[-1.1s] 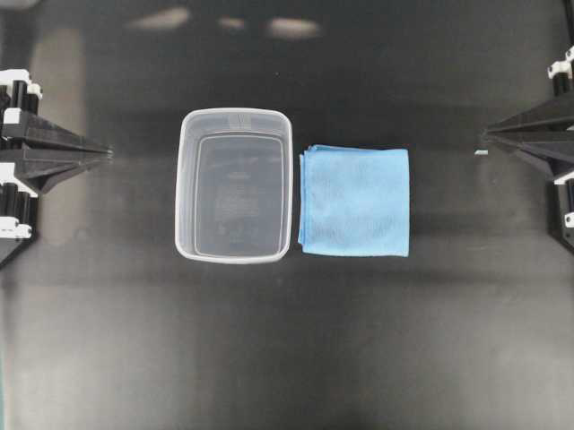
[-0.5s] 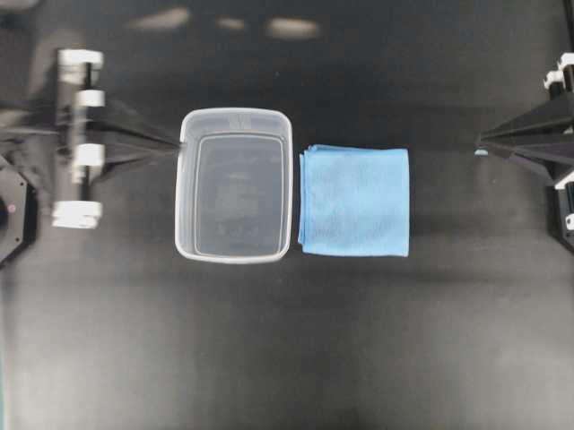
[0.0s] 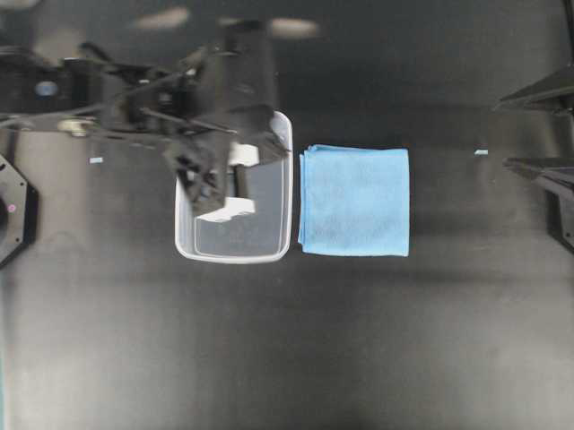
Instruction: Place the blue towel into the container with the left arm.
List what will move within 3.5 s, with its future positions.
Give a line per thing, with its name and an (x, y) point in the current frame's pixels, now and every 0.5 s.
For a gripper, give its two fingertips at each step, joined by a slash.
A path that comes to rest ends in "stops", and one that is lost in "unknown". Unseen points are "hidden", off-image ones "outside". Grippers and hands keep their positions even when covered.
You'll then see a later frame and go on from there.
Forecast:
blue towel: (354, 201) (354, 201) (354, 201) (355, 202) (348, 185) (320, 177) (282, 181) (244, 186)
robot's left gripper: (288, 148)/(288, 154) (354, 141)/(356, 195) (367, 169)/(368, 226) (362, 188)/(363, 221) (382, 185)/(382, 194) (264, 147)/(265, 158) (244, 146)/(244, 156) (234, 121)/(239, 182)
robot's right gripper: (529, 165)/(519, 91) (560, 159)/(548, 83) outside stops

